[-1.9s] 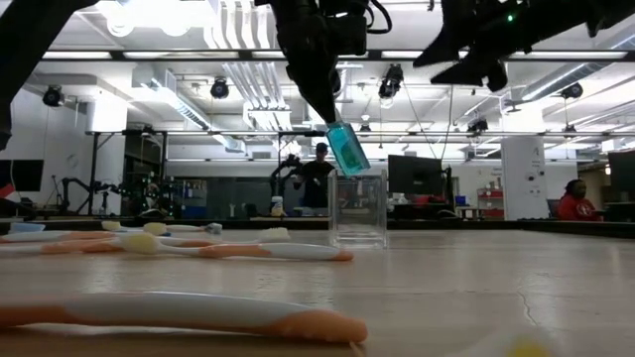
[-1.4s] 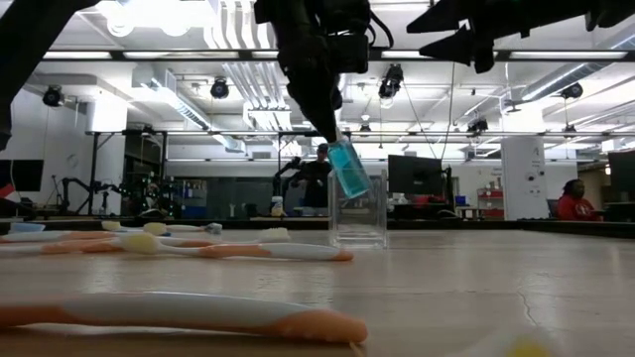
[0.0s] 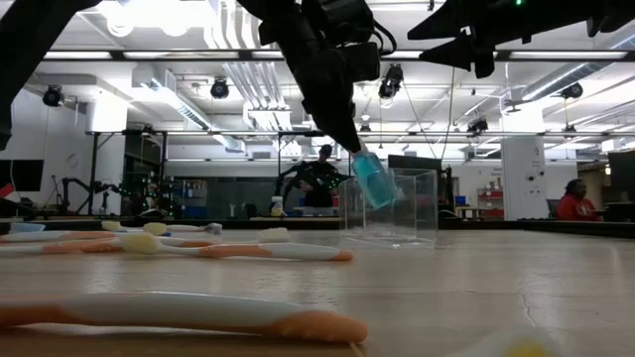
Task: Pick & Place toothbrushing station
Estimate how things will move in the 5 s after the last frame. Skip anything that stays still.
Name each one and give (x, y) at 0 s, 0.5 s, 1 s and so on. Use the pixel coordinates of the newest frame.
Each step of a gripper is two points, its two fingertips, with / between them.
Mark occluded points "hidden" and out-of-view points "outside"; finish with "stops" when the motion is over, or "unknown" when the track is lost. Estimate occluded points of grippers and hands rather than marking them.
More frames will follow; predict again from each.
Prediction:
blue mouthwash bottle: (373, 177) (379, 186) (386, 195) (391, 202) stops
robot's left gripper: (352, 150)/(351, 146) (354, 148)/(353, 143) (370, 120)/(370, 116) (380, 36)/(380, 32) outside outside outside (260, 17)/(258, 11) (251, 17)/(250, 11) stops
robot's right gripper: (408, 38)/(419, 57) (409, 39)/(419, 58) (408, 38)/(419, 57) (409, 40)/(419, 59) (409, 44)/(416, 64) (410, 40)/(414, 62) (410, 39)/(413, 62) (410, 39)/(413, 62) (430, 20)/(415, 52) outside/(503, 50) outside/(541, 88)

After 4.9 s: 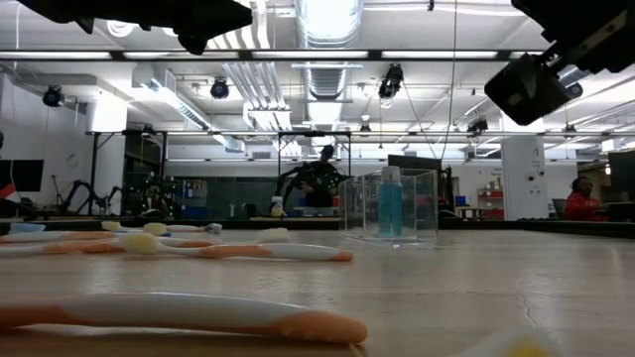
orange and white toothbrush: (528, 347) (528, 347) (528, 347) (528, 347) (528, 347) (528, 347) (528, 347) (528, 347) (528, 347) (534, 347) (541, 348)
robot's left gripper: (251, 18)/(250, 13) (250, 20)/(249, 15) (250, 25)/(250, 20) (246, 53)/(245, 47) (248, 40)/(247, 34) stops
robot's right gripper: (633, 30)/(538, 95) outside/(567, 121) outside outside outside outside outside outside outside outside outside

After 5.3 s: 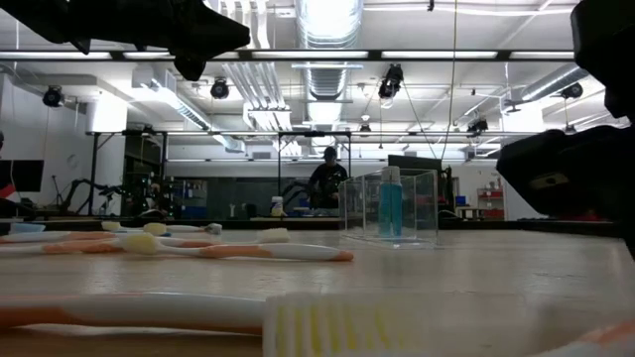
orange and white toothbrush: (541, 349) (550, 313) (535, 315) stops
robot's right gripper: outside (529, 247)/(481, 231) (611, 217)/(542, 212) (587, 218)/(523, 210) (555, 219)/(507, 213) (563, 242)/(514, 232) (478, 134)/(448, 133) (472, 31)/(461, 39) (495, 61)/(481, 70) (463, 93)/(453, 101) (509, 194)/(490, 194)

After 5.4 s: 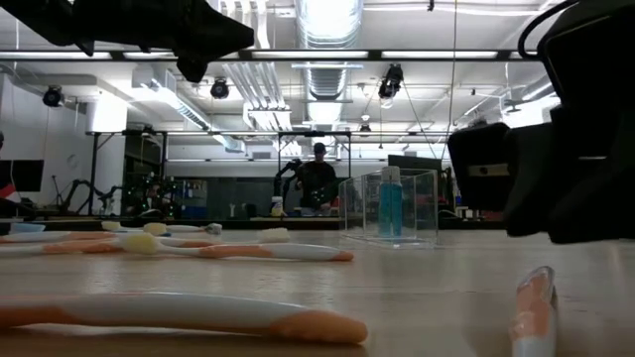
orange and white toothbrush: (536, 315) (509, 317) (449, 312) (381, 299) (377, 295) (372, 204) (372, 118) (397, 48) (396, 28) stops
orange and white toothbrush: (164, 314) (164, 314) (160, 311) (151, 303) (145, 296) (142, 293) stops
robot's left gripper: (252, 40)/(252, 33) (253, 43)/(253, 37) (253, 43)/(253, 37) (253, 43)/(253, 37) (253, 43)/(253, 37) (253, 43)/(253, 37) (253, 43)/(254, 33) outside outside outside outside
robot's right gripper: (536, 223)/(504, 220) (535, 282)/(504, 274) (529, 279)/(493, 273) (531, 303)/(507, 298) (519, 298)/(514, 297) (459, 207)/(456, 207) (424, 117)/(424, 116) (424, 41)/(424, 42) (410, 31)/(410, 31) (414, 35)/(415, 35) (414, 35)/(415, 35)

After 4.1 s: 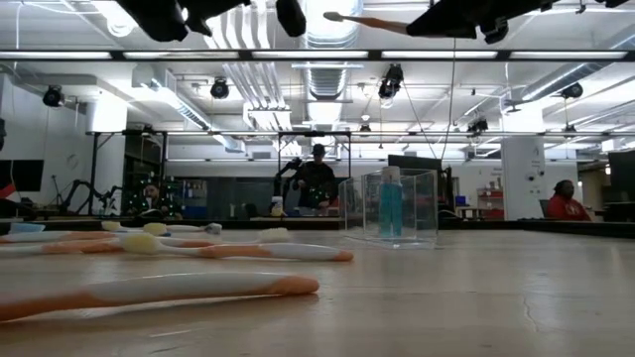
orange and white toothbrush: (395, 27) (396, 28) (398, 30) (399, 32) (399, 32) (401, 33) (410, 37) (402, 31) (398, 31) stops
robot's left gripper: outside outside outside outside outside outside (329, 18)/(332, 8) (335, 21)/(337, 10) (336, 29)/(338, 18) stops
robot's right gripper: (410, 31)/(411, 31) (414, 35)/(415, 35) (414, 35)/(415, 35) (414, 35)/(415, 35) (414, 35)/(415, 35) (417, 37)/(417, 37) (427, 42)/(428, 42) (420, 36)/(421, 36) (413, 32)/(414, 32) stops

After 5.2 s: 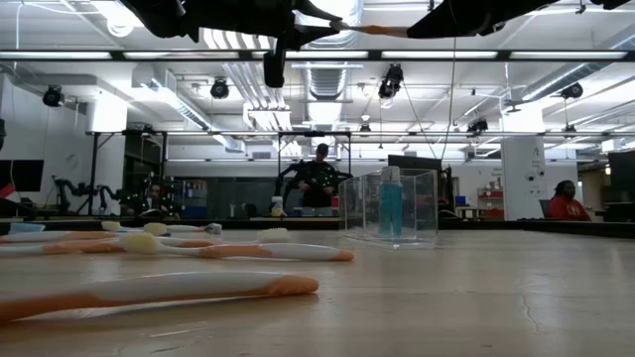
orange and white toothbrush: (396, 32) (384, 57) (382, 65) (381, 75) (373, 91) (356, 114) (348, 138) (345, 162) (343, 173) (343, 181) (346, 189)
robot's left gripper: (336, 30)/(338, 24) (336, 36)/(338, 29) (340, 31)/(342, 24) (346, 20)/(347, 14) (345, 37)/(346, 32) (337, 59)/(339, 56) (328, 87)/(331, 85) (331, 115)/(334, 113) (333, 108)/(337, 106) (337, 86)/(343, 81) (351, 10)/(355, 3)
robot's right gripper: (410, 30)/(411, 30) (409, 23)/(414, 23) (422, 19)/(432, 16) (446, 17)/(458, 13) (461, 12)/(472, 9) (462, 13)/(472, 10) (461, 19)/(472, 15) stops

